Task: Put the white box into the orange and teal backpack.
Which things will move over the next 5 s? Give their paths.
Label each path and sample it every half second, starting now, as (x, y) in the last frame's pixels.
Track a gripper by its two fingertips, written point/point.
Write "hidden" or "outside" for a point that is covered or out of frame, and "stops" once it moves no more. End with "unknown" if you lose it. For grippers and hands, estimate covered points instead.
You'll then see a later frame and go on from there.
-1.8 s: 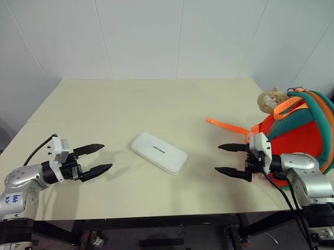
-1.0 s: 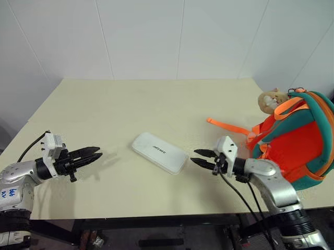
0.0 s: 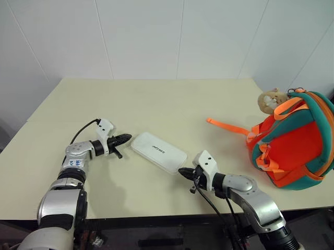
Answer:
white box: (159, 153) (159, 153) (161, 153) (162, 153) (165, 153) (168, 154) (169, 154) (170, 155) (170, 155) (170, 155) (170, 158)
left gripper: (131, 135)/(132, 136) (131, 131)/(132, 132) (135, 134)/(135, 136) (136, 142)/(136, 144) (136, 148)/(137, 150) (137, 152)/(138, 153) (136, 155)/(137, 157) (136, 159)/(137, 161) (135, 153)/(136, 156) (146, 146)/(142, 149) (153, 145)/(148, 149)
right gripper: (178, 169)/(178, 171) (180, 170)/(179, 171) (180, 170)/(180, 171) (183, 169)/(182, 170) (190, 166)/(189, 167) (197, 163)/(196, 166) (203, 162)/(201, 166) (210, 161)/(207, 167) (207, 153)/(203, 158) (198, 153)/(195, 153) (192, 157)/(190, 157)

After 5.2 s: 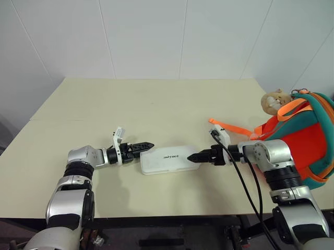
white box: (170, 160) (163, 161) (159, 163) (161, 163) (160, 163) (161, 163) (160, 161) (161, 158) (158, 145) (152, 133) (146, 131)
orange and teal backpack: (296, 141) (291, 138) (286, 136) (289, 138) (289, 138) (293, 140) stops
tan plush keychain: (275, 103) (268, 101) (264, 99) (268, 101) (268, 101) (272, 102) (273, 103) (273, 103) (272, 102) (272, 102) (275, 101)
left gripper: (154, 145)/(149, 149) (152, 149)/(148, 152) (127, 152)/(123, 156) (133, 162)/(127, 170) (138, 165)/(132, 173) (144, 161)/(138, 169) (149, 158)/(143, 165) (151, 158)/(145, 163) (147, 146)/(142, 152) (141, 138)/(137, 143) (136, 137)/(132, 142)
right gripper: (189, 158)/(187, 158) (185, 161)/(183, 162) (183, 163)/(181, 164) (183, 163)/(180, 164) (182, 164)/(180, 164) (182, 164)/(180, 165) (181, 165)/(179, 165) (182, 167)/(180, 168) (216, 153)/(208, 156) (254, 141)/(247, 141) (262, 130)/(256, 128)

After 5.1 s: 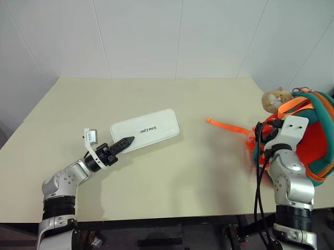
white box: (145, 131) (129, 127) (114, 123) (110, 119) (109, 113) (130, 108) (130, 118) (135, 134) (170, 131) (187, 132) hidden
orange and teal backpack: (294, 139) (262, 130) (213, 133) (196, 140) (198, 144) stops
tan plush keychain: (276, 101) (230, 102) (178, 123) (170, 139) (181, 145) (177, 146) (175, 145) (177, 146) (175, 144) (173, 143) (171, 146)
left gripper: (135, 137)/(131, 142) (121, 133)/(118, 138) (107, 129)/(105, 134) (101, 126)/(99, 132) (98, 122)/(96, 128) (114, 120)/(111, 124) (123, 137)/(117, 128) (123, 148)/(121, 136) (155, 140)/(154, 129) (176, 140)/(176, 129) (174, 142)/(176, 127)
right gripper: (262, 128)/(256, 126) (223, 114)/(217, 110) (188, 135)/(182, 136) (189, 149)/(184, 151) (201, 152)/(198, 155) (197, 155)/(194, 158) (196, 155)/(193, 158) (197, 155)/(194, 157) (194, 153)/(190, 156) (191, 152)/(188, 155) (190, 154)/(186, 156)

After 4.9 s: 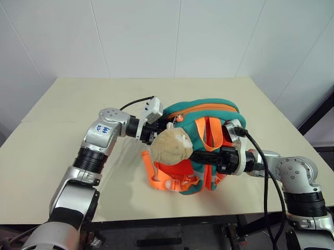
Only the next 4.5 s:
tan plush keychain: (171, 146) (169, 144) (169, 145) (171, 143) (172, 142) (136, 136) (130, 144) (140, 162) (135, 148) (141, 146)
left gripper: (180, 143)/(183, 129) (151, 139)/(151, 119) (153, 151)/(159, 127) (172, 157)/(174, 129) (177, 151)/(175, 134) (141, 142)/(140, 128) (135, 149)/(134, 139) (147, 166)/(145, 156) (143, 156)/(140, 141) (127, 166)/(125, 144)
right gripper: (190, 154)/(186, 156) (188, 153)/(185, 156) (188, 153)/(184, 156) (187, 152)/(184, 155) (187, 153)/(183, 155) (183, 153)/(180, 155) (182, 155)/(178, 157) (184, 157)/(181, 159) (184, 157)/(184, 166) (213, 152)/(210, 177)

